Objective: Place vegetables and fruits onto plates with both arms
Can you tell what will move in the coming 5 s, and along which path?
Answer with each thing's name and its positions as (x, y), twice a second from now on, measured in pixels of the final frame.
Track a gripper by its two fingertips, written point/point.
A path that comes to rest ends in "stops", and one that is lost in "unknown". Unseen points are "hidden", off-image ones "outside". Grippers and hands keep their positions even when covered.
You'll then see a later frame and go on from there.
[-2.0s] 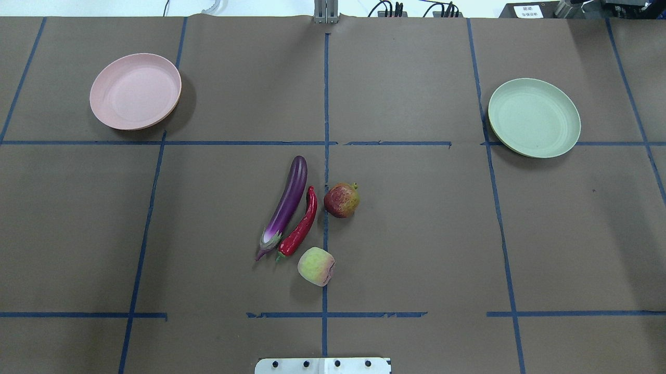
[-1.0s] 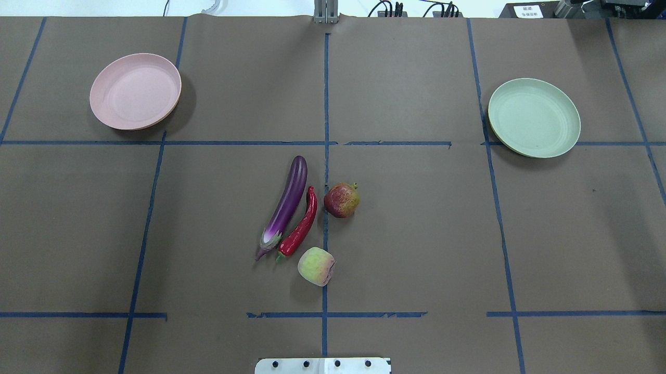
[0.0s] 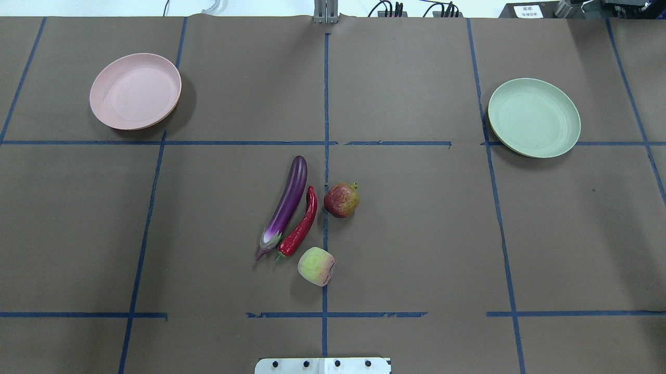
red pomegranate: (341, 201) (341, 201) (341, 201) (341, 201) (341, 201) (341, 201) (338, 201) (368, 186) (453, 143) (528, 112) (557, 105)
robot's left gripper: outside outside outside outside outside outside outside outside outside (125, 173)/(153, 183) (236, 198)/(268, 211)
robot's right gripper: outside outside (564, 174)/(600, 172) (408, 182)/(448, 192) (338, 178)/(371, 200) (333, 184)/(364, 207) (325, 186)/(355, 208) (356, 174)/(381, 192) (453, 125)/(483, 136) (532, 97)/(563, 101) (543, 100)/(574, 103)

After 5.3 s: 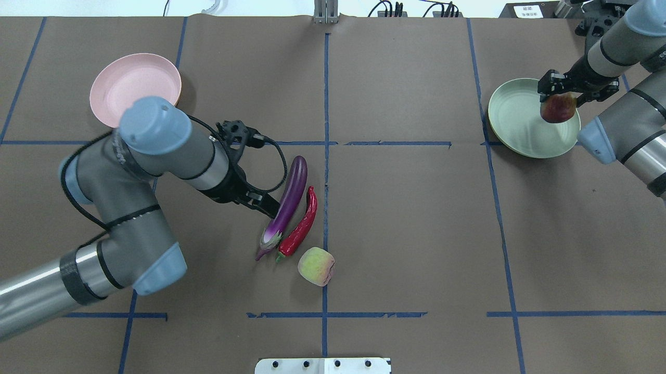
purple eggplant: (285, 207) (287, 208) (288, 208) (288, 208) (287, 207) (283, 205) (244, 167) (187, 124) (136, 102) (85, 80) (98, 86)
robot's left gripper: (260, 214)/(290, 227) (273, 219)/(298, 232) (270, 206)/(291, 218) (271, 207)/(294, 220) (273, 207)/(295, 219) (271, 209)/(291, 220) (255, 183)/(266, 187) (159, 111)/(171, 113) (87, 85)/(99, 88) (78, 88)/(91, 90) (87, 89)/(113, 94)
robot's right gripper: (535, 100)/(572, 106) (533, 102)/(569, 107) (534, 104)/(571, 110) (535, 104)/(571, 110) (536, 106)/(573, 112) (535, 104)/(571, 112) (481, 123)/(517, 136) (389, 200)/(424, 218) (326, 250)/(363, 271) (301, 249)/(338, 270) (304, 252)/(339, 272)

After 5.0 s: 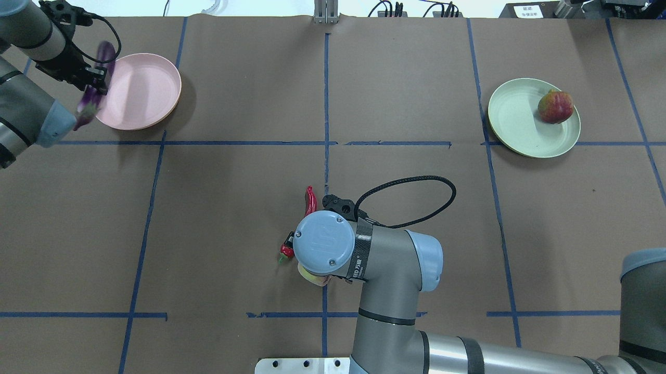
purple eggplant: (95, 85) (116, 92) (117, 93) (121, 94) stops
red chili pepper: (300, 225) (300, 225) (300, 225) (300, 225) (300, 225) (290, 209) (278, 188) (241, 150) (169, 99) (145, 89) (145, 91)
pale green-pink peach: (316, 267) (328, 256) (389, 213) (455, 167) (522, 122) (535, 113) (529, 116) (524, 119) stops
robot's left gripper: (87, 89)/(111, 94) (105, 83)/(141, 89) (199, 132)/(233, 137) (280, 197)/(313, 212) (289, 222)/(320, 239) (286, 227)/(312, 241) (291, 229)/(299, 233) (226, 147)/(236, 148) (151, 104)/(161, 105) (136, 89)/(156, 93) (116, 89)/(153, 95)
robot's right gripper: (304, 252)/(339, 272) (330, 232)/(356, 246) (428, 157)/(457, 164) (503, 113)/(531, 114) (521, 106)/(549, 106) (514, 103)/(552, 104) (508, 102)/(547, 105) (503, 102)/(541, 110) (514, 113)/(553, 125) (521, 119)/(560, 131) (542, 135)/(582, 146)

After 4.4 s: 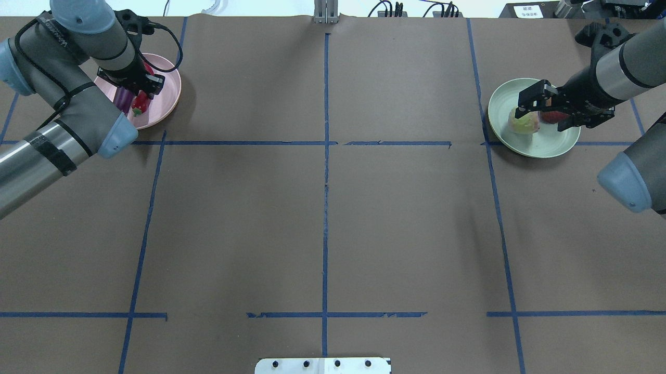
robot's left gripper: (138, 92)/(153, 95) (124, 88)/(160, 94) (53, 86)/(89, 98) outside outside outside outside outside outside outside outside
robot's right gripper: (519, 117)/(558, 129) (535, 130)/(575, 142) (579, 143)/(620, 152) (664, 149)/outside outside outside outside outside outside outside outside

